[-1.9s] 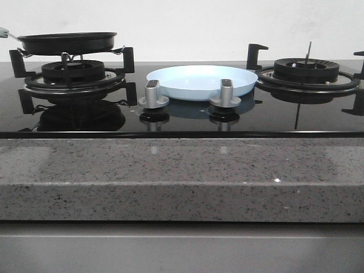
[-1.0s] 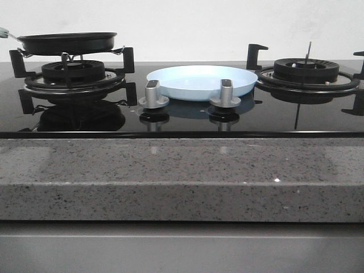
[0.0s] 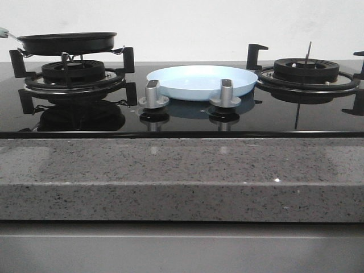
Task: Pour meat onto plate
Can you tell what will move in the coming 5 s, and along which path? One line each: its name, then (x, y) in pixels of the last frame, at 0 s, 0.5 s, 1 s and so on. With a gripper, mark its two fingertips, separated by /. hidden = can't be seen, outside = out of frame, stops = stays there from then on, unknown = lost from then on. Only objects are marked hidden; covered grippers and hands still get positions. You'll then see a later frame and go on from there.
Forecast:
light blue plate: (202, 82) (202, 82) (202, 82) (202, 82) (202, 82) (202, 82) (202, 82) (202, 82) (202, 82) (202, 80) (201, 65)
robot's right gripper: outside outside outside outside outside outside (293, 6)/(320, 15) (245, 52)/(265, 58) (239, 74)/(258, 78) (245, 79)/(255, 82) (245, 56)/(247, 56)

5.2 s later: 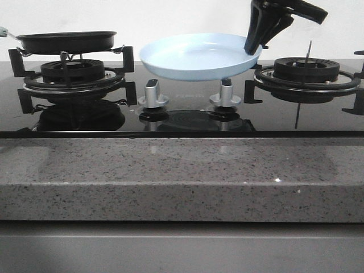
light blue plate: (201, 57) (195, 30) (188, 54) (185, 68) stops
black frying pan: (67, 43) (67, 43) (67, 43) (67, 43) (67, 43) (67, 43) (67, 43) (67, 43) (68, 42) (91, 24) (116, 5)
robot's right gripper: (245, 48)/(247, 48) (244, 23)/(246, 23) (242, 59)/(244, 60) stops

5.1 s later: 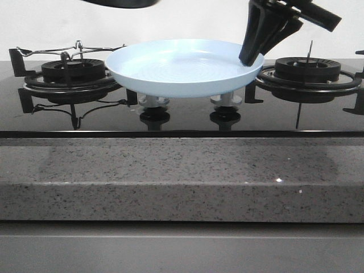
black frying pan: (121, 1) (148, 7) (163, 11) (161, 11) (169, 9) hidden hidden (59, 25) (63, 42) stops
brown meat pieces: hidden hidden (166, 26) (168, 55) (170, 66) stops

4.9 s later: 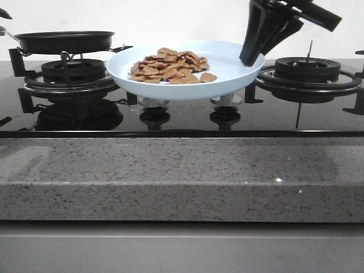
light blue plate: (185, 70) (185, 70) (185, 70) (185, 69) (185, 69) (184, 68) (182, 53) (189, 53) (190, 77) (190, 81) (189, 84)
brown meat pieces: (171, 68) (171, 68) (171, 68) (170, 67) (170, 66) (169, 66) (168, 50) (177, 51) (180, 76) (181, 79) (181, 81)
robot's right gripper: (240, 57)/(242, 58) (240, 57)/(242, 58) (240, 57)/(242, 58) (240, 57)/(242, 58) (240, 57)/(242, 58) (240, 57)/(242, 58) (239, 42)/(240, 43) (232, 50)/(233, 51) (233, 68)/(237, 70) (233, 38)/(243, 43) (244, 4)/(244, 4)

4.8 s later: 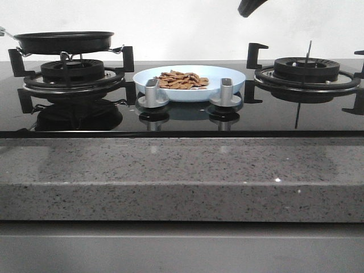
robot's right gripper: (240, 9)/(240, 9) outside outside outside outside outside outside outside outside outside outside

